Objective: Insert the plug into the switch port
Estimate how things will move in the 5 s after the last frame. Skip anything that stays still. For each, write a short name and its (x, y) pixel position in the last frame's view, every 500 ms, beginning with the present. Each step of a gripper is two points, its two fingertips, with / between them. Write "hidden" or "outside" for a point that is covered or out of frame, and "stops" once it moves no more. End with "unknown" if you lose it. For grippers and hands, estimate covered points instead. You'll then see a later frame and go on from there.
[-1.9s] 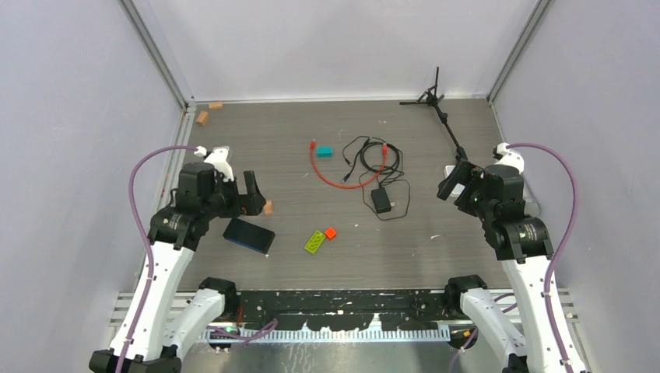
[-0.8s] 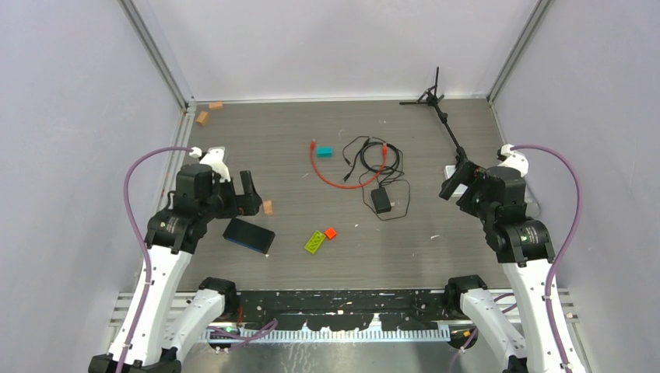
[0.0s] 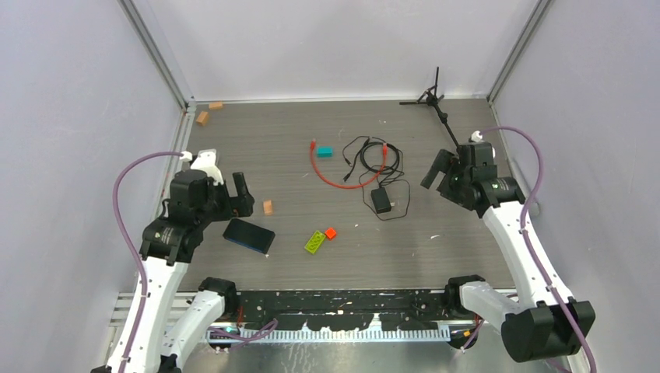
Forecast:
robot's left gripper: (219, 201)/(253, 198) (203, 205)/(238, 196) (204, 206)/(239, 196) (205, 206)/(240, 197) (207, 206)/(241, 197) (209, 206)/(242, 197) (210, 206)/(243, 198) (211, 205)/(244, 198) stops
robot's right gripper: (423, 184)/(451, 198) (386, 196)/(414, 201) (382, 199)/(405, 203) (358, 196)/(372, 197) (362, 199)/(375, 198) (360, 190)/(366, 190) (366, 196)/(366, 196) (367, 204)/(367, 204) (370, 194)/(382, 194) (392, 186)/(412, 192) (391, 182)/(403, 187)

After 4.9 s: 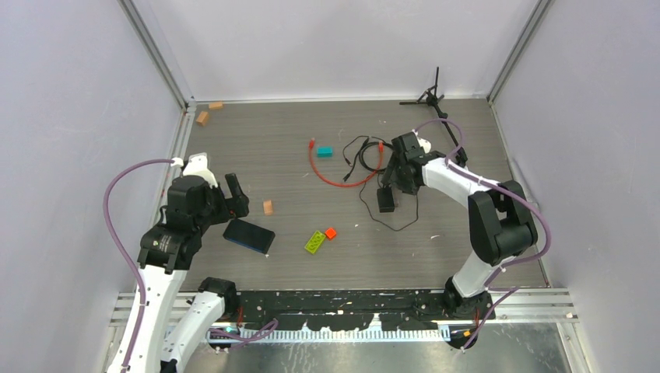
black power adapter with thin cable and plug: (385, 190) (388, 188) (391, 175) (397, 163) (393, 161) (388, 167) (390, 174) (389, 171) (388, 173) stops
robot's left gripper: (215, 204)/(247, 197) (216, 204)/(248, 197) (216, 204)/(248, 197) (215, 204)/(247, 197) (234, 178)/(264, 179) (272, 164)/(295, 174) (326, 192)/(345, 217) (340, 196)/(357, 224) (326, 188)/(348, 212) (340, 198)/(357, 223) (356, 209)/(357, 212)
robot's right gripper: (387, 184)/(404, 191) (397, 175)/(398, 176) (413, 141)/(413, 141) (429, 112)/(429, 112) (407, 106)/(407, 106) (401, 112)/(401, 112) stops

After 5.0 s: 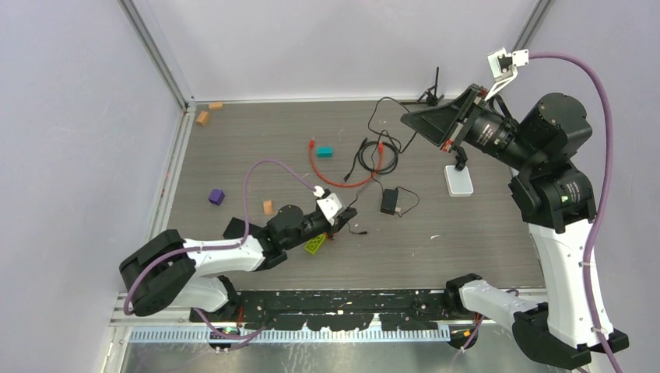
black power adapter with thin cable and plug: (388, 176) (383, 196) (381, 211) (380, 214) (378, 218) stops
robot's left gripper: (356, 209)/(357, 211) (343, 201)/(344, 202) (336, 209)/(337, 210) (336, 214)/(336, 216) (334, 218)/(334, 220) (333, 214)/(334, 216) (323, 205)/(332, 222) (314, 206)/(327, 227) (320, 209)/(329, 223) (325, 217)/(326, 219) (326, 222)/(327, 224)
robot's right gripper: (405, 115)/(405, 115) (446, 137)/(455, 141) (403, 159)/(422, 160) (353, 212)/(364, 200) (342, 218)/(346, 210) (343, 213)/(343, 213) (348, 206)/(348, 206) (357, 199)/(357, 199) (356, 197)/(356, 197) (365, 202)/(373, 194) (356, 212)/(366, 188)

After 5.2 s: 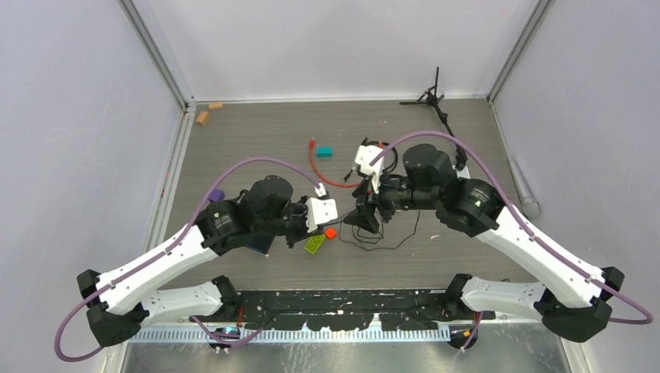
robot's left gripper: (323, 230)/(323, 232) (320, 236)/(320, 237) (320, 235)/(320, 237) (317, 225)/(320, 244) (307, 216)/(315, 245) (306, 208)/(317, 237) (319, 223)/(321, 232) (314, 228)/(315, 232) (319, 227)/(319, 231) (319, 236)/(320, 240) (322, 241)/(322, 245)
robot's right gripper: (344, 220)/(352, 195) (334, 234)/(338, 211) (331, 229)/(333, 223) (338, 222)/(338, 222) (345, 221)/(345, 221) (341, 232)/(341, 232) (339, 237)/(339, 237) (345, 235)/(345, 232) (348, 230)/(352, 205) (329, 235)/(331, 212) (319, 238)/(320, 221)

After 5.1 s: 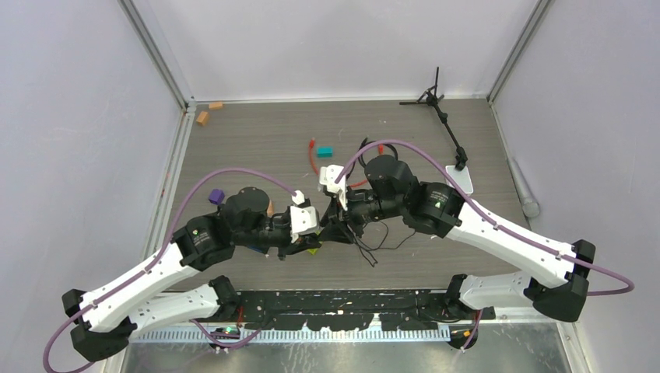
black network switch: (249, 236) (249, 236) hidden hidden (249, 236) (249, 236) (249, 236) (249, 236) (250, 235) (261, 228) (284, 210)
robot's left gripper: (322, 241)/(322, 245) (321, 241)/(322, 245) (319, 231)/(322, 251) (287, 211)/(305, 240) (244, 197)/(278, 198) (221, 233)/(248, 214) (230, 247)/(252, 223) (244, 248)/(264, 224) (250, 249)/(268, 227) (261, 240)/(277, 222) (284, 220)/(299, 204)
robot's right gripper: (318, 237)/(319, 224) (318, 236)/(318, 229) (318, 234)/(318, 234) (337, 219)/(337, 219) (341, 215)/(341, 215) (347, 222)/(347, 222) (343, 224)/(343, 224) (342, 222)/(342, 222) (342, 224)/(342, 224) (349, 223)/(349, 223) (356, 222)/(356, 222)

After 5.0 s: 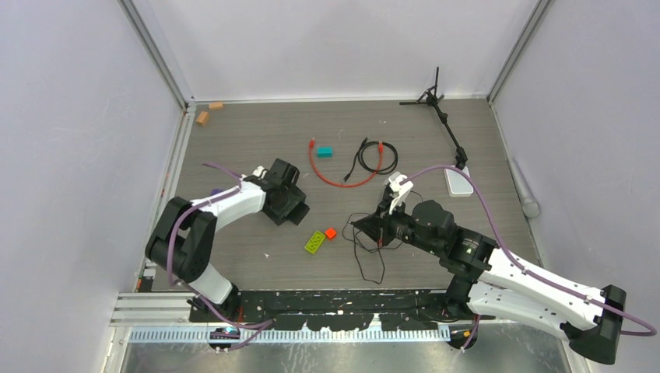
black network switch: (286, 208) (296, 197) (295, 197) (294, 197) (294, 197) (293, 199) (291, 209) stops
robot's left gripper: (286, 218)/(301, 202) (297, 208)/(311, 192) (291, 210)/(312, 192) (267, 190)/(294, 177) (268, 178)/(295, 174) (263, 178)/(284, 176) (253, 196)/(275, 193) (240, 207)/(268, 198) (249, 210)/(277, 199) (257, 210)/(284, 200) (266, 206)/(291, 197)
robot's right gripper: (356, 223)/(357, 222) (360, 224)/(360, 224) (359, 224)/(359, 224) (359, 225)/(359, 224) (358, 226)/(358, 226) (359, 228)/(359, 228) (356, 228)/(357, 228) (345, 206)/(345, 206) (335, 196)/(335, 196) (348, 181)/(348, 181) (348, 181)/(348, 181)

